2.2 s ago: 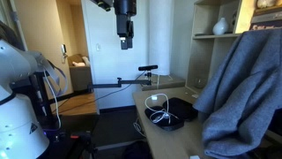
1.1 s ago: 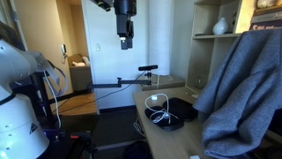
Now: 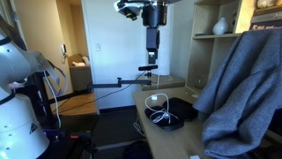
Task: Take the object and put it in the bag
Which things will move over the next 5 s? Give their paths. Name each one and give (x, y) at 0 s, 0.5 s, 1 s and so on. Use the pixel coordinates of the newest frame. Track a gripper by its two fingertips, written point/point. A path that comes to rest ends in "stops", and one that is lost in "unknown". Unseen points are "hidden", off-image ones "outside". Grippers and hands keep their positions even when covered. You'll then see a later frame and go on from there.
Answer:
gripper: (153, 64)/(155, 59) (160, 77)/(161, 71) (164, 90)/(165, 81) (166, 90)/(166, 82) (166, 90)/(166, 82) (166, 93)/(166, 84) (174, 110)/(173, 99) (182, 129)/(180, 114) (184, 137)/(181, 121) (188, 138)/(184, 122) (189, 143)/(184, 126)

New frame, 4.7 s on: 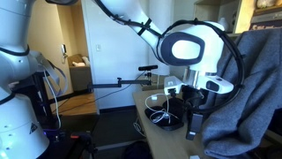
gripper: (190, 139)/(185, 123) (188, 145)/(183, 128) (188, 145)/(183, 128) (188, 148)/(182, 131) (196, 156)/(188, 138) outside/(194, 142) outside/(197, 147) outside/(196, 149) outside/(195, 149) outside/(195, 150) outside/(193, 153)

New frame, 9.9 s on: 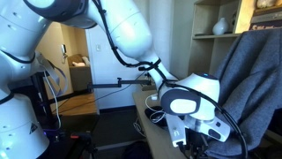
small white charger cube: (195, 157) (195, 157) (195, 157) hidden hidden (197, 154) (189, 144) (182, 138) (177, 135) (170, 131) (167, 129)
gripper: outside/(188, 151) outside/(187, 152) outside/(188, 152) outside/(188, 153) outside/(192, 157) outside/(195, 155) (194, 149)/(191, 144) (186, 141)/(182, 137) (180, 138)/(176, 134) (173, 134)/(169, 131) (171, 132)/(167, 129)

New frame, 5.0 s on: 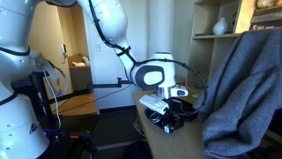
small white charger cube: (167, 129) (170, 131) (176, 141) (182, 150) (182, 150) (183, 149) (183, 149) (183, 152) (184, 156) stops
gripper: (171, 132)/(167, 129) (174, 135)/(169, 132) (181, 142)/(176, 137) (185, 146)/(174, 133) (193, 157)/(181, 141) outside/(184, 144) (196, 157)/(184, 141) outside/(183, 151) stops

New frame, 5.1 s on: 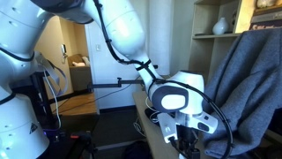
small white charger cube: (183, 157) (183, 157) (183, 156) (183, 156) (183, 151) (181, 141) (178, 135) (174, 130) (171, 126) (169, 124) (168, 122)
gripper: outside/(182, 152) outside/(181, 152) outside/(181, 153) outside/(182, 154) (188, 157)/(183, 149) (186, 146)/(180, 139) (182, 140)/(176, 134) (179, 134)/(173, 129) (175, 130)/(169, 126) (174, 128)/(168, 125) (172, 125)/(166, 122)

